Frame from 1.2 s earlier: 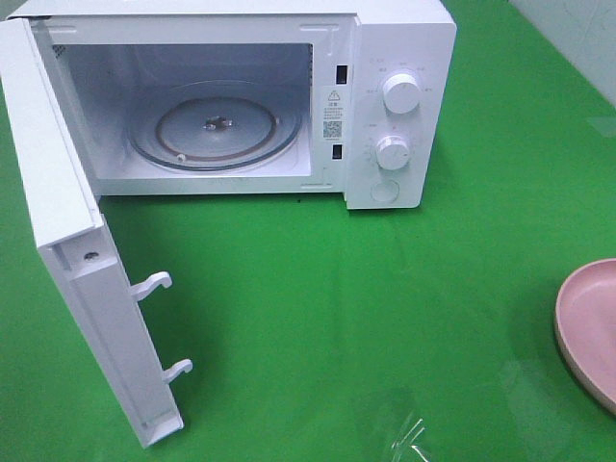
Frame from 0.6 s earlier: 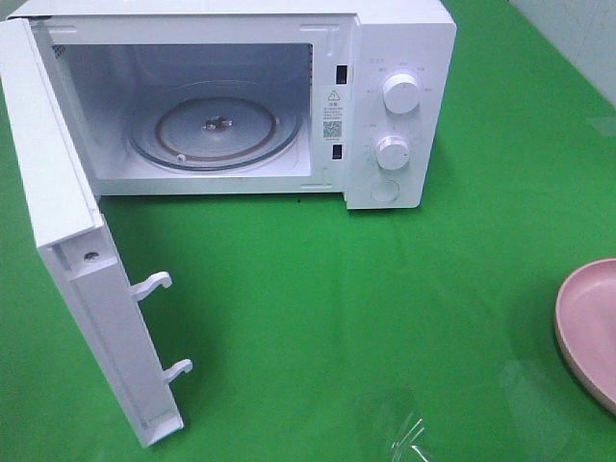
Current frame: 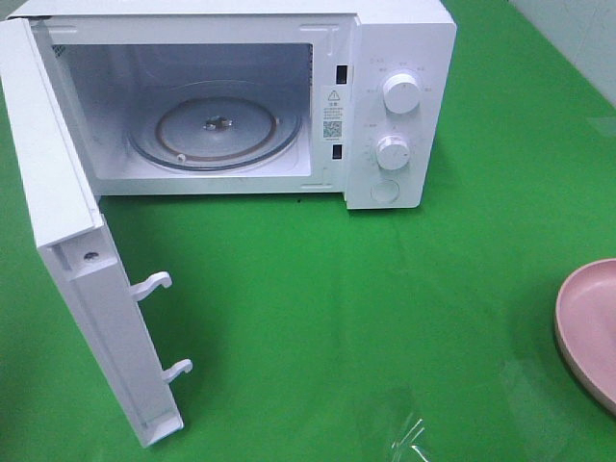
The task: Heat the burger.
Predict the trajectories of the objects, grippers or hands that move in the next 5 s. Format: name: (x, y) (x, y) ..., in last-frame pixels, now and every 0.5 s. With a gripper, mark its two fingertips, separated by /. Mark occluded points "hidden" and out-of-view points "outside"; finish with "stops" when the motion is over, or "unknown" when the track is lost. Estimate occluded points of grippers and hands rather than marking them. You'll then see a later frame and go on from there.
white microwave door: (87, 241) (87, 241) (87, 241) (87, 241) (96, 234) (144, 197) (183, 154) (186, 132) (188, 121) stops
black gripper: outside outside outside outside (38, 187)/(48, 237) (94, 191)/(102, 240) (121, 145)/(133, 187) (134, 131)/(149, 165) (191, 122)/(207, 152) (251, 123)/(268, 153) (267, 125)/(287, 150)

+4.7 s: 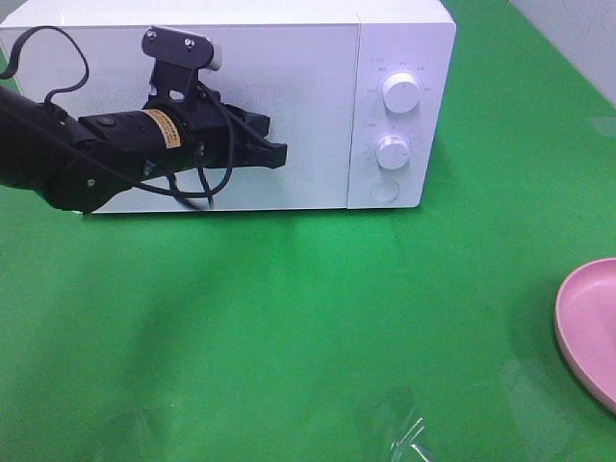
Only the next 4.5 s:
black gripper: (269, 125)/(286, 155) (266, 125)/(288, 147) (218, 184)/(184, 186) (171, 244)/(81, 225) (142, 279)/(19, 248) outside outside outside outside outside

